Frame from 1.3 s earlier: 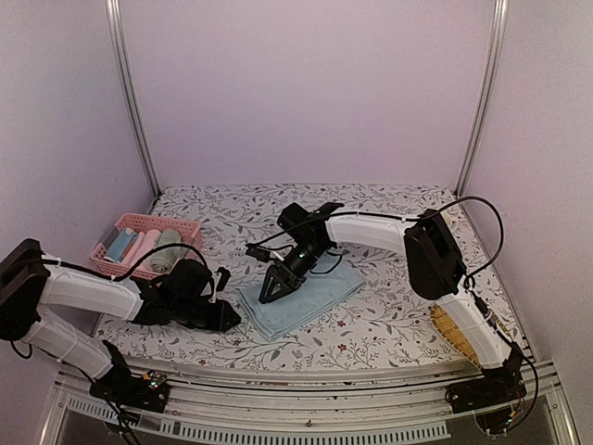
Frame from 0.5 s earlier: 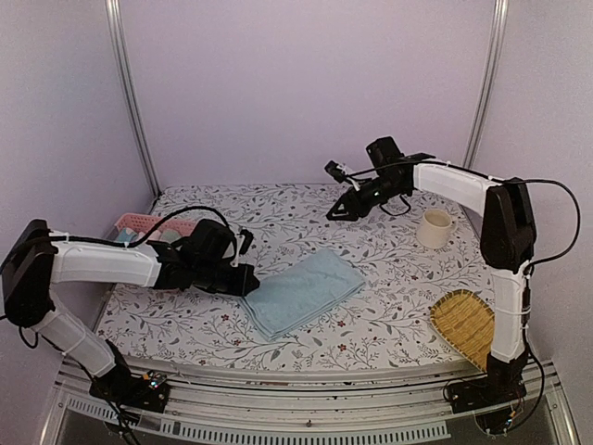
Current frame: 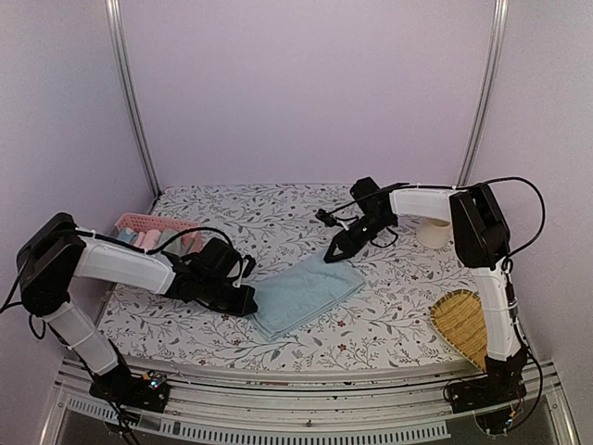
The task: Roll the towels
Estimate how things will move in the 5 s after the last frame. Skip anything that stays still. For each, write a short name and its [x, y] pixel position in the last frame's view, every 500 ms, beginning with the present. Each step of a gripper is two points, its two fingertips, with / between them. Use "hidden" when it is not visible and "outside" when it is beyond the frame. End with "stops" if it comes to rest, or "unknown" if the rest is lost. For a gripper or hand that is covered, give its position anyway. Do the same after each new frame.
light blue towel: [302, 294] [298, 302] [294, 310] [291, 314] [296, 299] [298, 293] [298, 293] [298, 293] [313, 290] [318, 289] [318, 288]
robot's left gripper: [256, 309]/[256, 309] [253, 299]/[253, 299] [283, 258]/[287, 259] [273, 298]/[278, 299] [268, 283]/[274, 284] [288, 258]/[296, 260] [294, 306]/[298, 308] [293, 324]/[296, 325] [285, 308]/[295, 314] [282, 294]/[294, 309] [276, 317]/[287, 328]
robot's right gripper: [326, 261]/[329, 258] [336, 283]/[340, 280] [343, 298]/[346, 294] [335, 292]/[337, 289] [335, 315]/[336, 313] [349, 298]/[350, 295] [334, 248]/[337, 245] [300, 280]/[303, 279] [331, 281]/[334, 281] [341, 254]/[346, 248] [348, 276]/[355, 271]

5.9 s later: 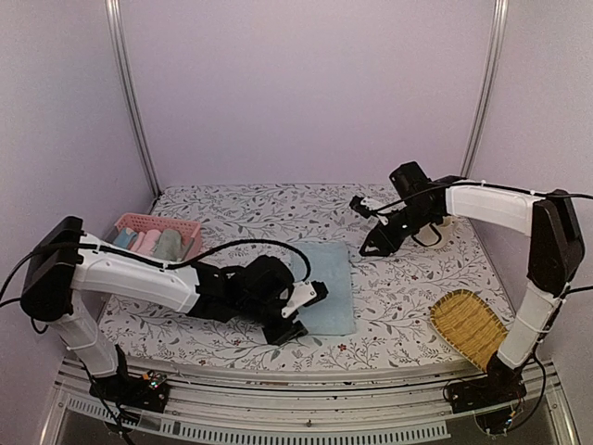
light blue towel: [322, 288] [324, 292] [326, 295] [327, 297] stops
robot's left gripper: [297, 315]/[306, 334] [302, 326]/[306, 339] [319, 342]/[319, 342] [323, 342]/[323, 342] [321, 343]/[322, 343] [317, 338]/[317, 338] [315, 331]/[315, 331] [291, 323]/[295, 327] [324, 322]/[328, 339] [327, 332]/[327, 348] [329, 333]/[329, 343]
robot's right gripper: [362, 254]/[368, 245] [374, 297]/[376, 284] [363, 335]/[360, 316] [356, 350]/[353, 329] [349, 341]/[347, 334] [349, 344]/[349, 342] [350, 336]/[349, 335] stops

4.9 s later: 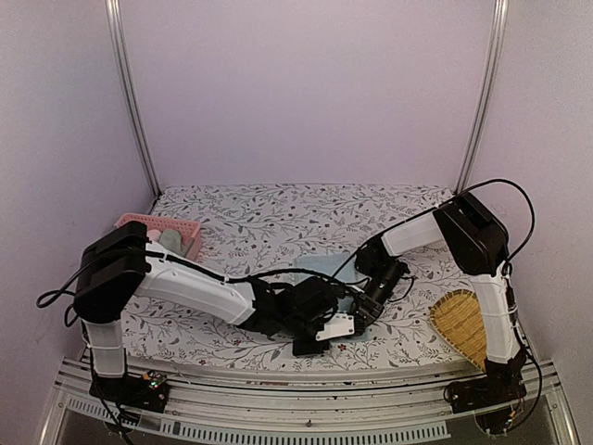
light blue towel: [330, 299] [332, 301] [334, 309] [333, 311] [332, 314] stops
robot's left gripper: [327, 333]/[328, 346] [333, 337]/[333, 338] [339, 348]/[339, 349] [337, 350]/[337, 350] [337, 349]/[337, 349] [334, 351]/[334, 351] [306, 347]/[310, 350] [327, 340]/[333, 356] [331, 345]/[332, 352] [333, 350]/[333, 352] [339, 354]/[339, 356]
robot's right gripper: [348, 336]/[348, 336] [371, 302]/[371, 298] [390, 299]/[390, 289] [370, 334]/[367, 322] [358, 352]/[355, 340] [354, 350]/[353, 348] [352, 347]/[352, 346] [351, 346]/[351, 345] [351, 346]/[351, 345] [356, 341]/[355, 340] [380, 329]/[378, 321]

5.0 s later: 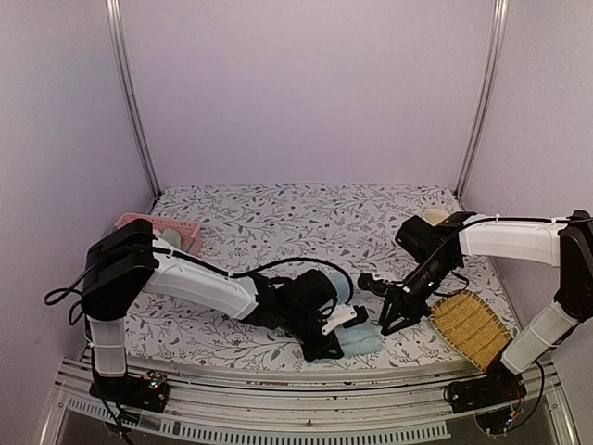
light blue towel: [334, 317] [334, 319] [334, 319] [333, 319] [332, 320] [328, 321] [323, 325] stops
robot's left gripper: [339, 354]/[340, 355] [339, 350]/[340, 351] [339, 349]/[340, 349] [335, 349]/[336, 350] [335, 349]/[336, 349] [311, 342]/[318, 348] [287, 338]/[295, 352] [322, 342]/[327, 360] [325, 350]/[326, 357] stops
robot's right gripper: [384, 332]/[381, 323] [379, 333]/[377, 322] [362, 353]/[358, 340] [352, 354]/[348, 341] [352, 351]/[348, 337] [347, 354]/[344, 349] [344, 354]/[342, 352] [344, 354]/[343, 353] [346, 353]/[344, 351] [341, 321]/[339, 317] [336, 313]/[338, 310]

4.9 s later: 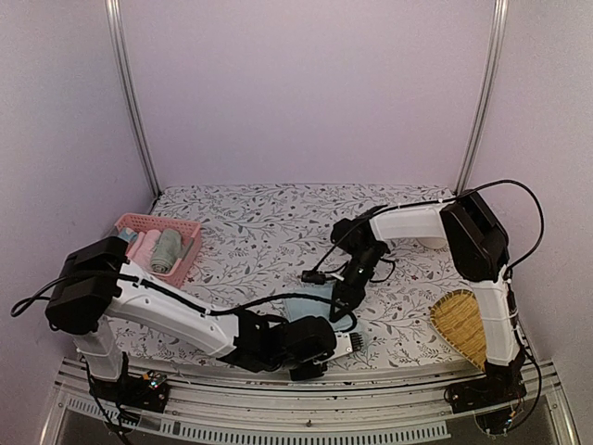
robot's left gripper: [324, 350]/[325, 354] [325, 350]/[326, 354] [332, 346]/[333, 348] [336, 345]/[337, 347] [336, 346]/[338, 347] [331, 344]/[335, 348] [295, 311]/[304, 319] [313, 333]/[321, 352] [330, 339]/[334, 355] [332, 346]/[333, 351] [332, 346]/[333, 351]
robot's right gripper: [334, 319]/[335, 316] [341, 304]/[343, 302] [367, 253]/[369, 247] [376, 333]/[373, 316] [355, 346]/[351, 329] [347, 345]/[346, 341] [344, 348]/[343, 345] [344, 345]/[343, 344] [346, 347]/[346, 346] [348, 341]/[346, 338] [333, 320]/[333, 316]

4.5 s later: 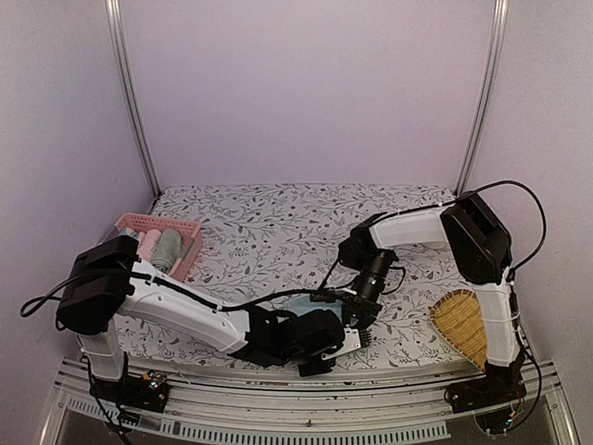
robot's left gripper: [332, 346]/[333, 351] [332, 346]/[333, 351] [326, 343]/[328, 346] [326, 339]/[328, 341] [329, 338]/[330, 339] [328, 337]/[330, 338] [304, 315]/[311, 323] [272, 294]/[284, 309] [308, 324]/[315, 344] [322, 340]/[325, 353] [323, 344]/[325, 349]
robot's right gripper: [348, 341]/[346, 338] [333, 320]/[333, 316] [334, 316]/[336, 313] [356, 268]/[357, 259] [357, 339]/[352, 322] [345, 347]/[341, 330] [342, 346]/[339, 340] [336, 345]/[334, 343] [336, 346]/[336, 345] [337, 347]/[337, 346] [354, 317]/[351, 311]

